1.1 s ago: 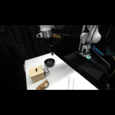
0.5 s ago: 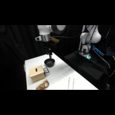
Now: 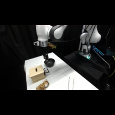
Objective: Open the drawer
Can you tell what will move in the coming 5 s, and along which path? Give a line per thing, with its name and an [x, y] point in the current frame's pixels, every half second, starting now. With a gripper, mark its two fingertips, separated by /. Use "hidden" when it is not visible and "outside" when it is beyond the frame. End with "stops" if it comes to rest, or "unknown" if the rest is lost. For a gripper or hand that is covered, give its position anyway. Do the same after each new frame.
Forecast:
wooden drawer with red front and black handle: [39, 73] [39, 73] [39, 73] [39, 73] [39, 73] [39, 73] [39, 73] [40, 73] [41, 73] [42, 72] [44, 71]
gripper: [45, 58]/[47, 62] [44, 62]/[46, 66] [45, 66]/[47, 71] [46, 68]/[48, 73] [47, 70]/[49, 75] [47, 70]/[48, 75] [46, 71]/[47, 76] [46, 71]/[47, 76] [46, 72]/[47, 77] [48, 71]/[49, 76] [52, 70]/[54, 74]

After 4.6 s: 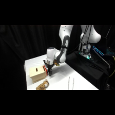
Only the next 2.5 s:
wooden drawer with red front and black handle: [42, 72] [45, 71] [48, 70] [50, 69] stops
gripper: [49, 71]/[50, 76] [53, 69]/[54, 74] [55, 68]/[57, 72] [56, 67]/[59, 71] [58, 65]/[60, 69] [58, 62]/[61, 66]

